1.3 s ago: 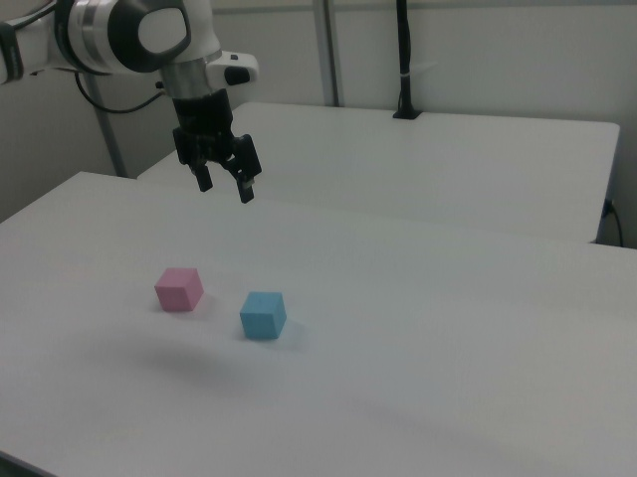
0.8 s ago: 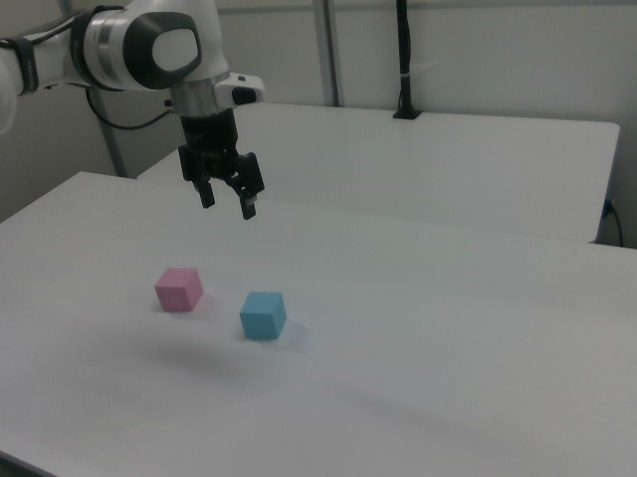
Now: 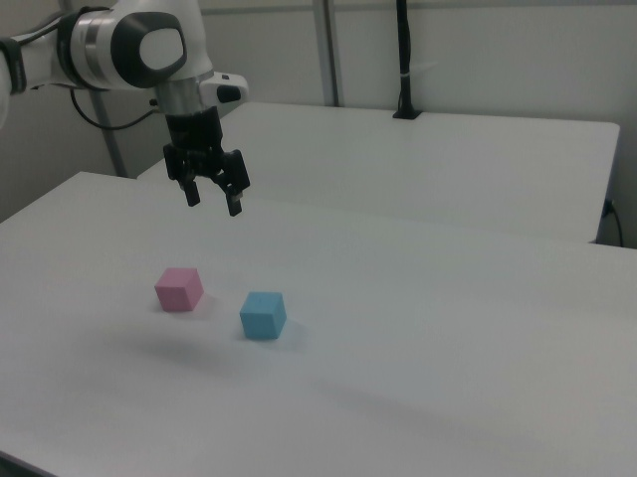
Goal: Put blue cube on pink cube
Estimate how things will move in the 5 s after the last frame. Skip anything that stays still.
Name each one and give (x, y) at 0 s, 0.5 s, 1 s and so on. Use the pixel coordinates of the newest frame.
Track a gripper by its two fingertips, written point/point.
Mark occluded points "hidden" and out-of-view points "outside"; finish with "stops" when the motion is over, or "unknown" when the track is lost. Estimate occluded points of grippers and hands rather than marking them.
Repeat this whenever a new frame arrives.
blue cube: (263, 315) (263, 315) (261, 309) (255, 284) (248, 260) (223, 245) (195, 233) (167, 221) (163, 246) (166, 260) (169, 263)
robot gripper: (194, 204)/(235, 214) (216, 252)/(259, 259) (231, 286)/(275, 290) (228, 271)/(270, 278) (225, 256)/(264, 266) (202, 244)/(238, 255) (174, 232)/(209, 243) (146, 220)/(180, 232) (143, 244)/(175, 255) (145, 250)/(178, 258) (147, 242)/(183, 248)

